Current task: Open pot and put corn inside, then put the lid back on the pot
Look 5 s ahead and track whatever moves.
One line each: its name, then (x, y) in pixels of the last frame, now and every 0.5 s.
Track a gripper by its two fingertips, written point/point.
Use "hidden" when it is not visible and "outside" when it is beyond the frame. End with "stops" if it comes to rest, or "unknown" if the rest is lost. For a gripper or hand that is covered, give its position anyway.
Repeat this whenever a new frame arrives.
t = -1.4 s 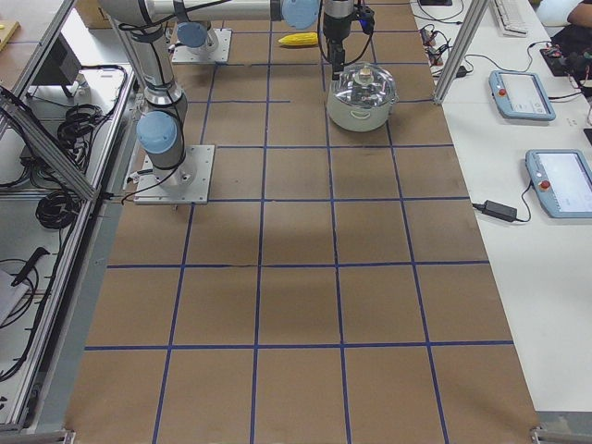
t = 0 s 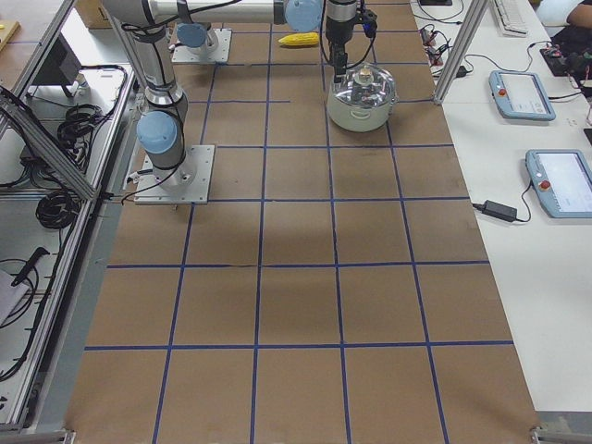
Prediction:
glass pot lid: (364, 84) (364, 84) (364, 84) (364, 84) (364, 84) (364, 84) (364, 84) (363, 76) (362, 68) (346, 76) (338, 84)
robot's left gripper: outside outside outside outside outside outside outside outside outside outside/(310, 2) (306, 16)/(308, 25)
robot's right gripper: (333, 64)/(337, 82) (340, 64)/(343, 81) (363, 51)/(368, 66) (365, 55)/(371, 70) (361, 61)/(367, 76) (362, 64)/(368, 78) (364, 69)/(367, 78) (368, 63)/(372, 72) (364, 52)/(369, 61) (348, 59)/(353, 69) (330, 68)/(335, 79)

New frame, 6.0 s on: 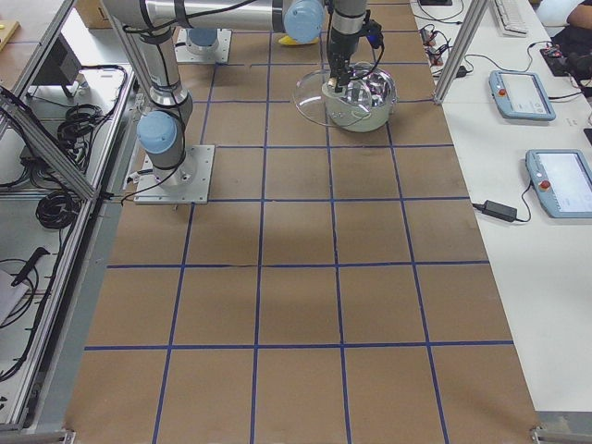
glass pot lid: (332, 97) (333, 103) (335, 109) (336, 115) (337, 116) (337, 116) (338, 109) (341, 97) (346, 80) (352, 73) (360, 76)
yellow corn cob: (299, 40) hidden hidden hidden (364, 71) (367, 81) (365, 91) stops
robot's left gripper: (307, 35)/(307, 40) (316, 32)/(317, 35) (341, 26)/(341, 28) (365, 37)/(366, 39) (371, 64)/(372, 67) (373, 69)/(375, 76) (376, 44)/(379, 56) (364, 7)/(366, 18) outside outside outside
robot's right gripper: (333, 81)/(338, 91) (335, 83)/(340, 94) (337, 95)/(340, 107) (338, 98)/(341, 109) (338, 98)/(342, 110) (339, 99)/(342, 111) (340, 98)/(343, 110) (340, 79)/(343, 89) (342, 59)/(347, 67) (356, 55)/(361, 63) (361, 61)/(366, 69)

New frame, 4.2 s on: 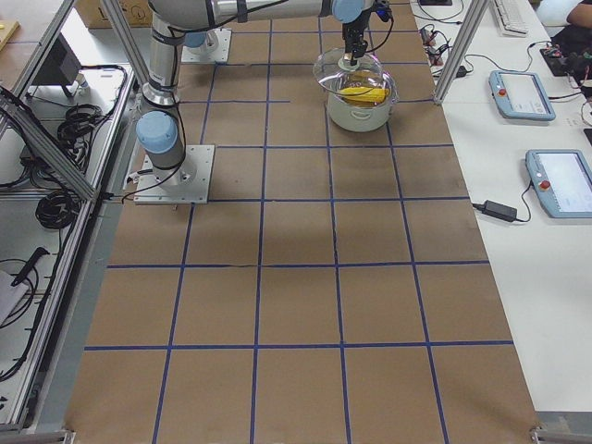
glass pot lid: (348, 72) (356, 74) (362, 78) (364, 82) stops
robot's right gripper: (348, 56)/(353, 65) (360, 56)/(365, 65) (362, 64)/(367, 73) (364, 68)/(369, 77) stops

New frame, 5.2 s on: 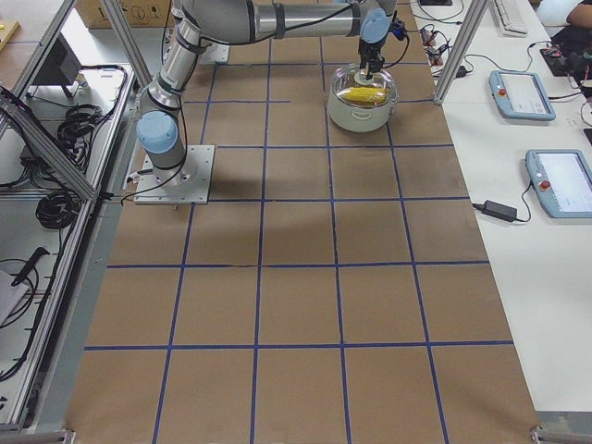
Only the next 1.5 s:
robot's right gripper: (363, 69)/(368, 78) (363, 63)/(373, 77) (363, 68)/(372, 85) (347, 81)/(353, 100)

